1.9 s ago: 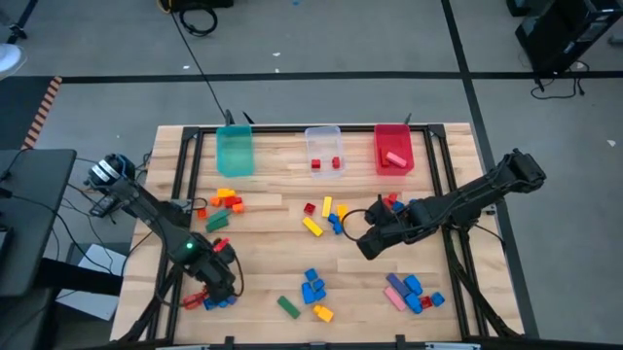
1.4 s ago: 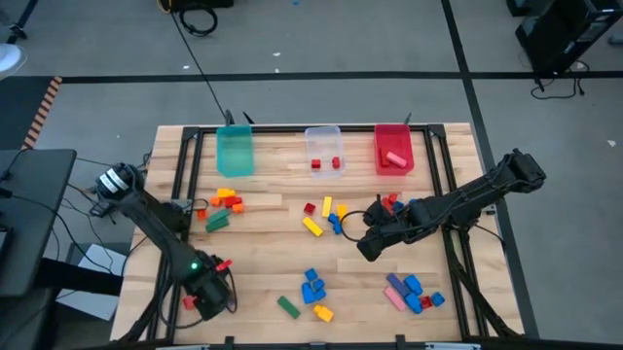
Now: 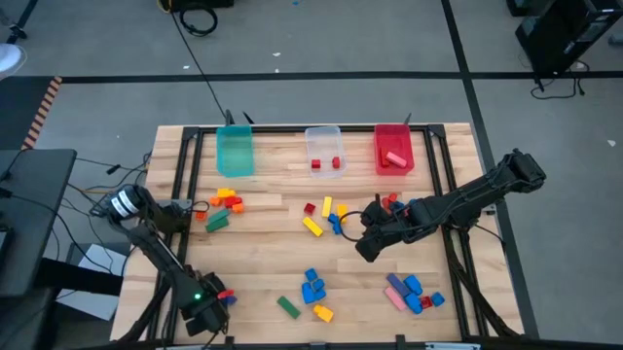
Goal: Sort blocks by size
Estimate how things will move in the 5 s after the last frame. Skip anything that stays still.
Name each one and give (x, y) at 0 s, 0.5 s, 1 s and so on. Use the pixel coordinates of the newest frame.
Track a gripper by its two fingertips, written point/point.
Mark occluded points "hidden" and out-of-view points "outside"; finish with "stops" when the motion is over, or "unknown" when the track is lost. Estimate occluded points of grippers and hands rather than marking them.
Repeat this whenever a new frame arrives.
robot's left gripper: (182, 301)/(185, 310) (206, 284)/(211, 292) (261, 227)/(266, 235) (247, 176)/(252, 182) (229, 149)/(235, 155) (226, 145)/(234, 152) (228, 139)/(239, 146) (245, 162)/(256, 170) (259, 197)/(269, 207) (264, 205)/(274, 216) (265, 208)/(274, 219)
robot's right gripper: (363, 236)/(366, 231) (358, 237)/(362, 232) (360, 243)/(363, 238) (356, 234)/(360, 230) (353, 225)/(358, 221) (352, 220)/(356, 217) (352, 220)/(356, 215) (352, 224)/(357, 217) (348, 235)/(355, 221) (353, 247)/(357, 234) (372, 265)/(376, 250)

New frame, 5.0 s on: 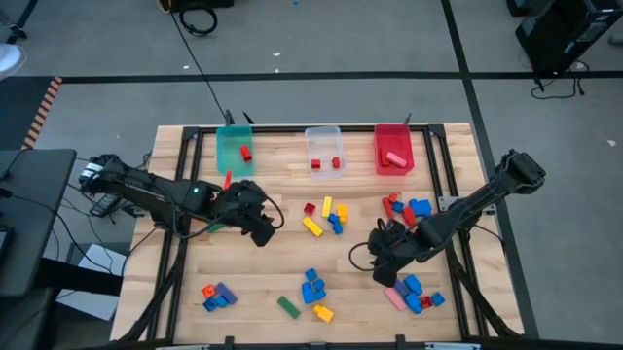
large blue block: (413, 285) hidden hidden hidden hidden hidden (357, 212) (352, 217) (352, 218) (353, 216) (353, 212)
robot's left gripper: (265, 208)/(274, 219) (264, 215)/(272, 228) (265, 215)/(271, 228) (265, 215)/(272, 229) (267, 215)/(274, 228) (288, 194)/(297, 206) (330, 201)/(335, 215) (341, 205)/(346, 219) stops
robot's right gripper: (372, 265)/(376, 250) (400, 269)/(411, 262) (406, 288)/(417, 281) (412, 285)/(422, 278) (410, 283)/(416, 278) (371, 230)/(376, 225) (349, 210)/(348, 202) (347, 216)/(346, 207) (348, 219)/(346, 210) (351, 219)/(350, 211) (350, 213)/(349, 204)

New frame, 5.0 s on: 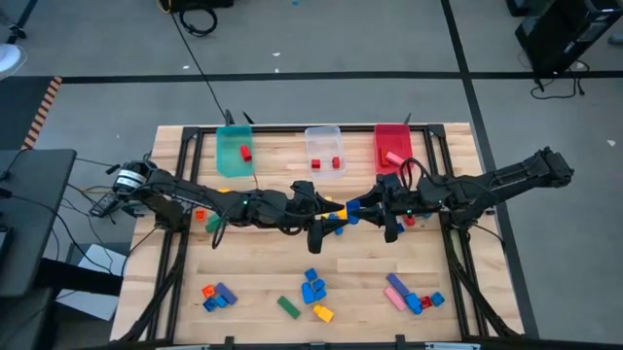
large blue block: (353, 212) (349, 213) (345, 212) (345, 210) (328, 191) (278, 155) hidden (229, 161) (230, 164) hidden hidden
robot's left gripper: (344, 206)/(348, 220) (346, 206)/(349, 219) (348, 207)/(351, 221) (351, 208)/(353, 216) (341, 199)/(344, 207) (267, 150)/(274, 156) (241, 146)/(248, 149) (229, 142)/(241, 145) (233, 136)/(246, 140) (249, 151)/(260, 156) (258, 161)/(269, 166)
robot's right gripper: (350, 213)/(349, 204) (344, 215)/(343, 207) (342, 212)/(340, 204) (342, 213)/(340, 204) (341, 205)/(339, 193) (340, 201)/(341, 190) (341, 183)/(344, 175) (342, 171)/(347, 164) (342, 171)/(347, 164) (347, 187)/(354, 178) (377, 209)/(388, 204)

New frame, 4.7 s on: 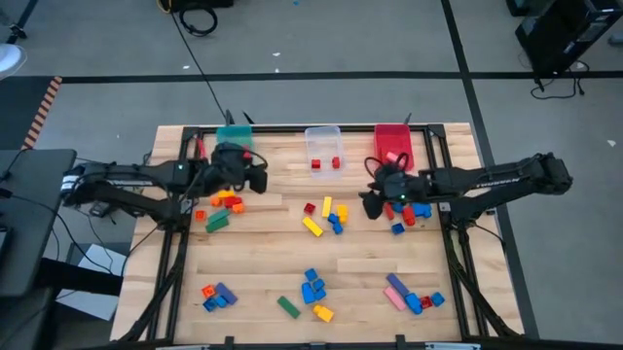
long red block: (388, 208) hidden hidden hidden hidden (352, 175) hidden hidden hidden hidden (399, 148)
robot's left gripper: (254, 159)/(265, 164) (258, 160)/(270, 166) (258, 160)/(269, 166) (258, 160)/(269, 166) (258, 159)/(269, 166) (258, 159)/(269, 166) (258, 159)/(269, 166) (258, 159)/(269, 166) (259, 159)/(269, 167) (260, 161)/(270, 169) (264, 173)/(273, 184)
robot's right gripper: (359, 195)/(368, 187) (380, 216)/(391, 211) (385, 218)/(394, 214) (383, 216)/(388, 214) (370, 218)/(373, 216) (355, 173)/(358, 171) (382, 144)/(386, 142) (397, 155)/(401, 154) (394, 154)/(402, 152) (389, 153)/(396, 151) (374, 189)/(378, 182)

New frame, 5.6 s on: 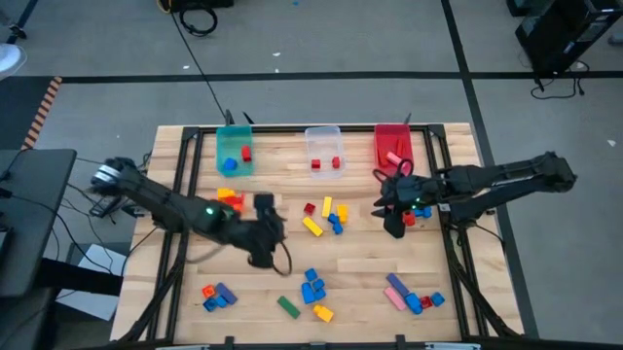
small blue cube: (311, 275) (311, 275) hidden hidden hidden hidden hidden hidden (324, 158) (319, 144) (320, 148)
robot's left gripper: (287, 221)/(287, 237) (306, 251)/(302, 266) (315, 271)/(308, 285) (317, 267)/(311, 280) (313, 267)/(305, 279) (317, 271)/(307, 282) (315, 272)/(309, 279) (323, 229)/(319, 238) (324, 151)/(327, 158) (316, 136)/(321, 145) (312, 131)/(318, 141)
robot's right gripper: (372, 215)/(374, 206) (374, 226)/(375, 217) (376, 232)/(377, 223) (379, 238)/(379, 229) (378, 237)/(379, 228) (378, 237)/(379, 228) (378, 237)/(379, 228) (377, 234)/(378, 224) (373, 218)/(377, 210) (370, 200)/(376, 195) (369, 193)/(376, 188)

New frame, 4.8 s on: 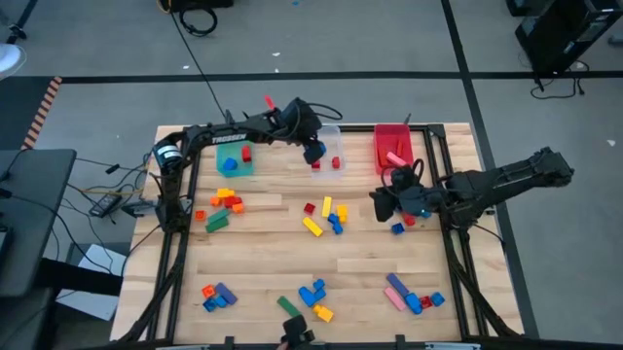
small orange block: (215, 201) (215, 201) (215, 201) hidden hidden hidden hidden hidden hidden hidden (294, 145)
robot's left gripper: (317, 133)/(322, 143) (305, 128)/(311, 138) (265, 148)/(273, 158) (214, 177)/(222, 188) (206, 196)/(212, 207) (210, 196)/(214, 207) (208, 198)/(213, 209) (221, 196)/(226, 207) (220, 199)/(223, 206) (235, 199)/(238, 203) (291, 144)/(294, 149)

